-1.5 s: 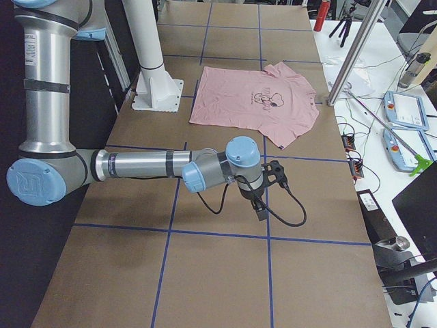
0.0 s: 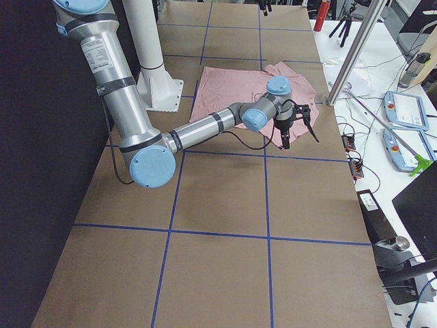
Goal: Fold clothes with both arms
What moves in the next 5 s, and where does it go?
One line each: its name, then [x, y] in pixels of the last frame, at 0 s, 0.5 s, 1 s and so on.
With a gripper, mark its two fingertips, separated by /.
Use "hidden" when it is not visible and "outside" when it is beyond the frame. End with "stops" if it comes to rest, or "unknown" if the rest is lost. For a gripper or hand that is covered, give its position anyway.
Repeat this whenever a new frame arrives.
robot's left gripper: [270, 13]/[265, 17] [269, 18]/[265, 22] [270, 18]/[265, 23] [270, 19]/[265, 23] [269, 19]/[265, 23] [269, 19]/[265, 23] [269, 19]/[265, 23] [269, 19]/[264, 23] [269, 19]/[265, 23] [273, 24]/[268, 30] [277, 38]/[276, 41]
robot's right gripper: [286, 134]/[287, 149] [283, 132]/[283, 142] [282, 140]/[282, 148] [284, 144]/[283, 151] [283, 146]/[282, 151] [283, 147]/[283, 147] [286, 131]/[286, 131] [284, 116]/[284, 116] [286, 110]/[284, 114] [286, 99]/[285, 110] [275, 113]/[277, 127]

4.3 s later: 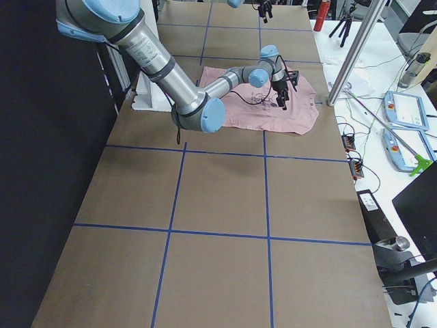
robot's left gripper: [271, 20]/[266, 25] [274, 31]/[271, 36] [280, 45]/[280, 48] [281, 57]/[281, 61] [281, 61]/[281, 64] [281, 61]/[281, 65] [281, 62]/[281, 65] [282, 64]/[282, 64] [283, 62]/[283, 62] [282, 68]/[282, 68] [283, 75]/[283, 75]
robot's right gripper: [287, 101]/[285, 110] [282, 105]/[282, 118] [269, 118]/[271, 134] [266, 121]/[268, 137] stops

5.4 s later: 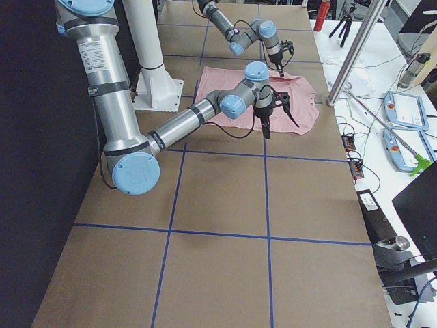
robot's left gripper: [282, 77]/[282, 77] [280, 75]/[281, 80] [270, 65]/[270, 72] [249, 59]/[247, 65] [228, 55]/[225, 60] [214, 61]/[213, 66] [208, 65]/[207, 70] [205, 68]/[205, 71] stops
robot's right gripper: [266, 122]/[268, 138] [267, 121]/[268, 136] [257, 110]/[257, 125] [230, 98]/[228, 112] [206, 101]/[202, 113] [198, 104]/[194, 114] stops

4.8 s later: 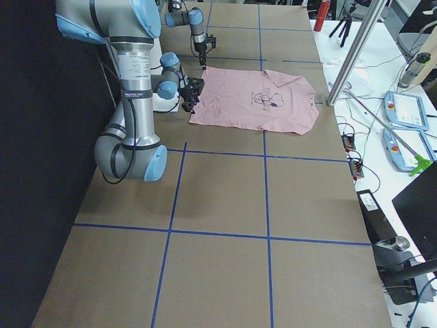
pink t-shirt: [255, 100] [255, 100] [255, 100] [255, 100] [255, 100] [254, 100] [251, 98] [247, 96] [240, 93] [230, 91] [241, 98]
robot's left gripper: [205, 69]/[205, 71] [205, 70]/[205, 70] [205, 70]/[205, 70] [205, 70]/[205, 70] [205, 70]/[205, 70] [205, 70]/[205, 70] [205, 70]/[205, 70] [203, 64]/[203, 64] [192, 35]/[192, 35] [197, 28]/[197, 28] [224, 35]/[224, 35]
robot's right gripper: [198, 103]/[194, 114] [197, 105]/[193, 115] [196, 113]/[193, 121] [194, 117]/[191, 124] [193, 119]/[191, 124] [193, 120]/[191, 125] [192, 122]/[192, 122] [192, 115]/[192, 116] [181, 91]/[181, 92] [183, 85]/[183, 85] [218, 89]/[218, 90]

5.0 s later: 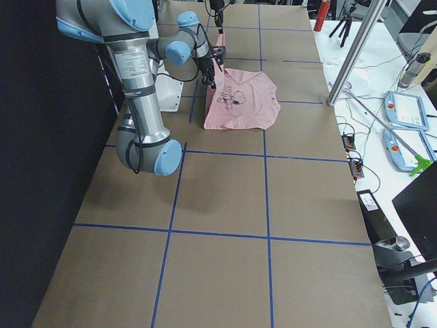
pink t-shirt: [241, 98] [244, 98] [246, 99] [247, 99] [248, 99] [248, 99] [248, 99] [248, 99] [248, 99] [249, 97] [251, 94]
robot's left gripper: [221, 35]/[221, 35] [245, 44]/[245, 44] [261, 57]/[261, 57] [267, 65]/[267, 65] [266, 64]/[266, 66] [256, 53]/[254, 60] [233, 62]/[232, 66] [225, 68]/[224, 73] [223, 70]/[223, 74] [223, 72]/[223, 72] [230, 67]/[230, 67]
robot's right gripper: [215, 88]/[215, 89] [248, 99]/[248, 99] [268, 109]/[268, 109] [273, 118]/[273, 118] [274, 119]/[273, 123] [274, 111]/[275, 122] stops

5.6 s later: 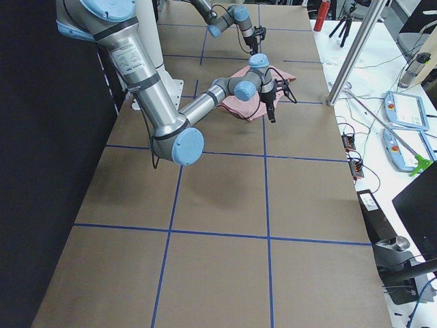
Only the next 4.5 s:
pink t-shirt: [253, 90] [265, 83] [269, 81] [269, 81] [269, 81] [269, 81] [269, 81] [269, 81] [268, 85] [268, 89]
robot's left gripper: [257, 59]/[257, 60] [280, 57]/[280, 57] [287, 54]/[286, 56] [287, 46]/[283, 54] stops
robot's right gripper: [272, 110]/[273, 122] [272, 110]/[273, 122] [271, 106]/[271, 119] [271, 91]/[269, 101] [270, 88]/[268, 96] [264, 94]/[263, 99] [262, 98]/[261, 103] [261, 100]/[261, 103] [261, 101]/[261, 102] [253, 111]/[253, 111]

